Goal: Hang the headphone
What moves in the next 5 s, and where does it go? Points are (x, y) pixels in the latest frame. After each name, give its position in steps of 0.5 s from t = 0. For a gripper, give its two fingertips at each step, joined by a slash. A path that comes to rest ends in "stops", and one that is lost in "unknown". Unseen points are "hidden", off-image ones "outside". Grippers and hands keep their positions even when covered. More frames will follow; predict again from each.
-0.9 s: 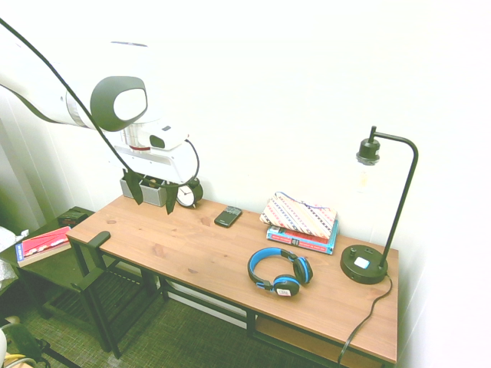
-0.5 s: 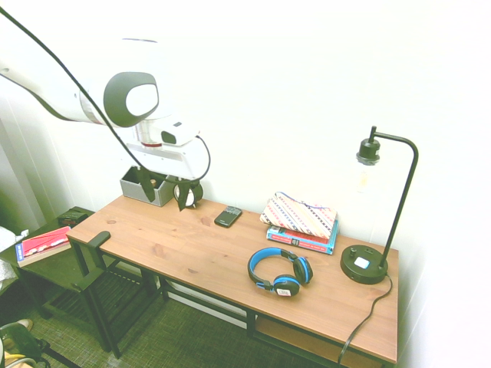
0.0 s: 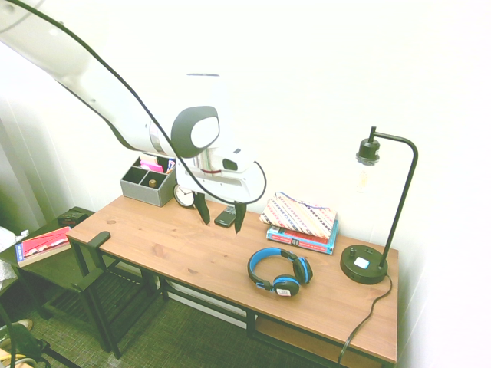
blue and black headphones: (280, 272) (280, 272) (280, 272) (280, 272) (280, 272) (284, 264) (251, 251) (157, 235) (98, 249) (80, 267) (76, 280)
gripper: (237, 228)/(209, 221) (254, 255)/(227, 248) (266, 263)/(240, 255) (269, 261)/(243, 254) (265, 262)/(251, 258) (266, 257)/(262, 255) (243, 222)/(242, 221) (134, 209)/(134, 209) (72, 236)/(71, 236) (54, 254)/(53, 253) (58, 271)/(57, 270)

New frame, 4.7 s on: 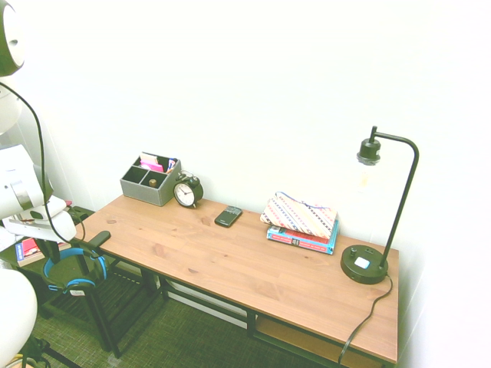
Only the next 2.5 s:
blue and black headphones: (75, 272) (77, 284) (78, 296) (88, 297) (94, 296) (94, 296)
gripper: (55, 259)/(54, 258) (60, 276)/(59, 275) (62, 283)/(62, 283) (68, 284)/(65, 283) (66, 274)/(53, 270) (100, 236)/(79, 232)

